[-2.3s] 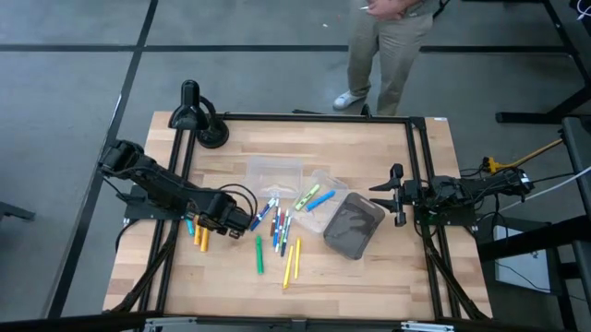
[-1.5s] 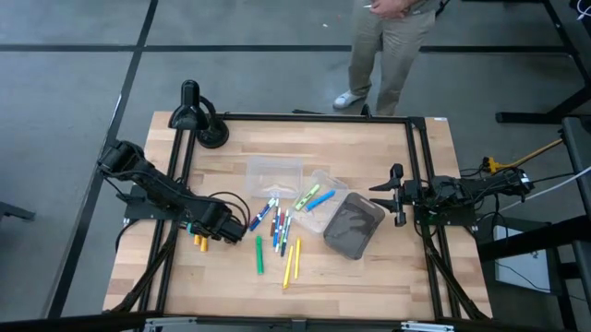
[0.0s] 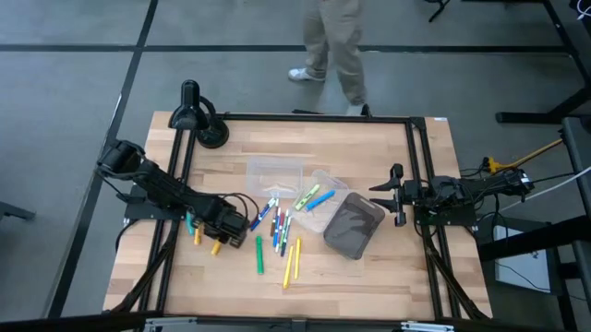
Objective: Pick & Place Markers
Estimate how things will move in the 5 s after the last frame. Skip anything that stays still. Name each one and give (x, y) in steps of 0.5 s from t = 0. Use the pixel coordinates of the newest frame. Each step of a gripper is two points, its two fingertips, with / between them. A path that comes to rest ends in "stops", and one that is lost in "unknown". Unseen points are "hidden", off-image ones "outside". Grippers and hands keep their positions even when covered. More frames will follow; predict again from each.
orange marker: (221, 239) (235, 241) (250, 243) (265, 244) (277, 243) (288, 231) (295, 213) (298, 202) (302, 197) (308, 188) (318, 189)
robot's left gripper: (221, 239)/(224, 240) (241, 243)/(243, 245) (253, 240)/(255, 242) (266, 246)/(268, 248) (280, 244)/(280, 247) (292, 233)/(292, 236) (299, 214)/(299, 217) (300, 201)/(301, 205) (305, 197)/(306, 201) (310, 187)/(311, 190) (322, 188)/(323, 191)

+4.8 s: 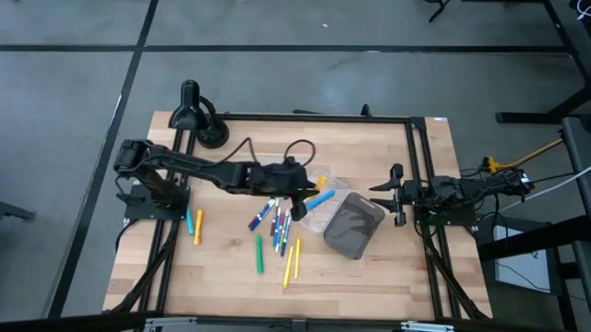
robot's left gripper: (318, 188)/(319, 191) (325, 188)/(326, 191) (320, 190)/(321, 193) (318, 193)/(319, 196) (317, 197)/(319, 200) (317, 198)/(319, 202) (317, 195)/(320, 202) (319, 197)/(321, 203) (310, 201)/(312, 207) (304, 207)/(306, 213) (286, 213)/(287, 219)

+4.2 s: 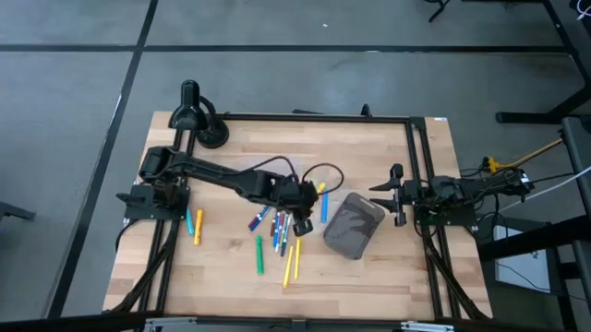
orange marker: (199, 227) (199, 227) (199, 227) (199, 227) (199, 227) (199, 227) (197, 228) (195, 229) (198, 231) (208, 234) (221, 236)
robot's left gripper: (310, 206)/(311, 212) (297, 211)/(299, 217) (274, 213)/(276, 218) (227, 223)/(230, 226) (205, 223)/(210, 225) (197, 223)/(202, 226) (195, 224)/(200, 227) (193, 229)/(198, 231) (196, 228)/(199, 230) (213, 232)/(216, 234) (222, 234)/(224, 236)

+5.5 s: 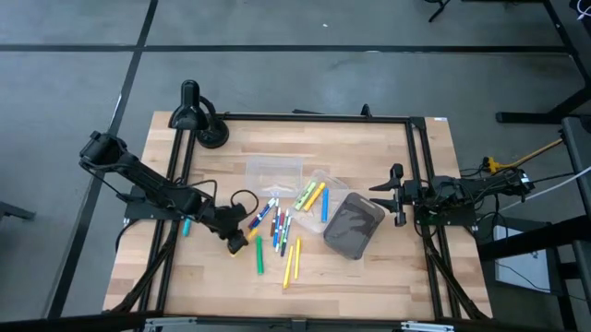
orange marker: (245, 242) (261, 232) (274, 221) (279, 208) (282, 202) (283, 195) (285, 187) (287, 178) (292, 173) (303, 171) (311, 179)
robot's left gripper: (247, 242)/(248, 244) (267, 235)/(268, 238) (278, 217)/(278, 220) (285, 205)/(285, 209) (286, 196)/(287, 200) (287, 191)/(288, 195) (288, 186)/(288, 189) (288, 180)/(289, 184) (293, 169)/(294, 173) (304, 169)/(306, 172) (323, 178)/(324, 182)

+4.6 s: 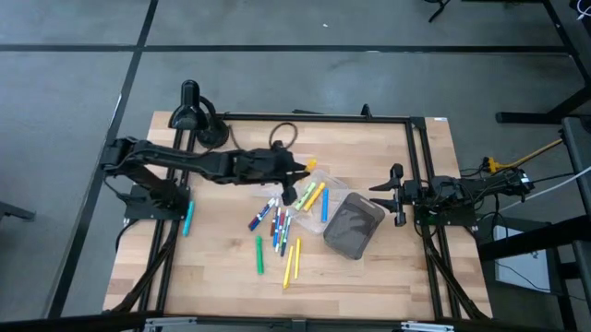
orange marker: (305, 171) (313, 181) (321, 191) (321, 194) (319, 194) stops
robot's left gripper: (308, 169)/(309, 173) (326, 182)/(327, 185) (325, 195)/(326, 199) (322, 196)/(324, 200) (319, 192)/(320, 195) (319, 193)/(321, 196) (320, 192)/(323, 197) (323, 190)/(325, 195) (308, 198)/(309, 204) (280, 213)/(282, 218) (243, 206)/(245, 211)

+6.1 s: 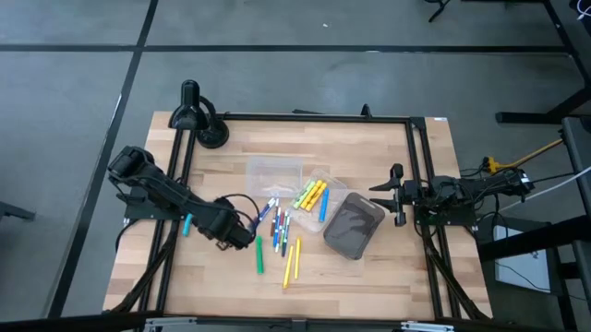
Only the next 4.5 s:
teal marker: (188, 219) hidden hidden hidden hidden hidden hidden hidden hidden (223, 174)
robot's left gripper: (201, 223)/(205, 227) (189, 236)/(193, 239) (182, 234)/(188, 240) (184, 234)/(189, 240) (215, 220)/(216, 226) (230, 199)/(230, 205) (229, 176)/(228, 184) (236, 175)/(235, 182) stops

